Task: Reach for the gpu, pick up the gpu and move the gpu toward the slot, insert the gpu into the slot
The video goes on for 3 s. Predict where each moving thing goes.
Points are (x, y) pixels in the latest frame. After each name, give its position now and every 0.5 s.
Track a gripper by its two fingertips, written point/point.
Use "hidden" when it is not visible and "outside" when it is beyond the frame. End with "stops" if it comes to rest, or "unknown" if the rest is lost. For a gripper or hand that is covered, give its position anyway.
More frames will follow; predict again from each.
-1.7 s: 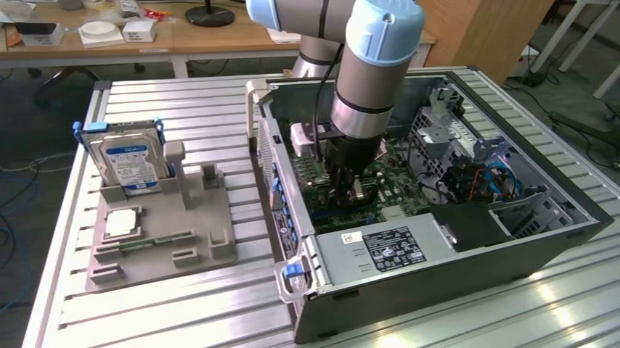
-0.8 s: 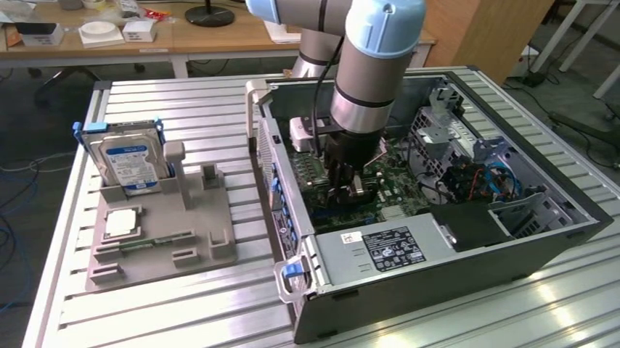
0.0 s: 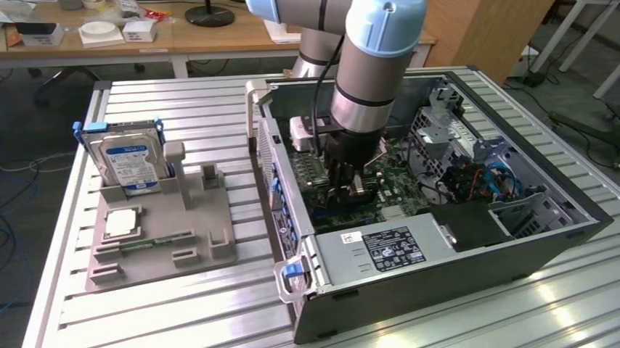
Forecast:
gripper: (332, 195)/(337, 207) (332, 194)/(337, 206) (333, 193)/(337, 205) (334, 190)/(338, 202) (335, 186)/(340, 198) (336, 182)/(341, 194) (337, 183)/(340, 191)

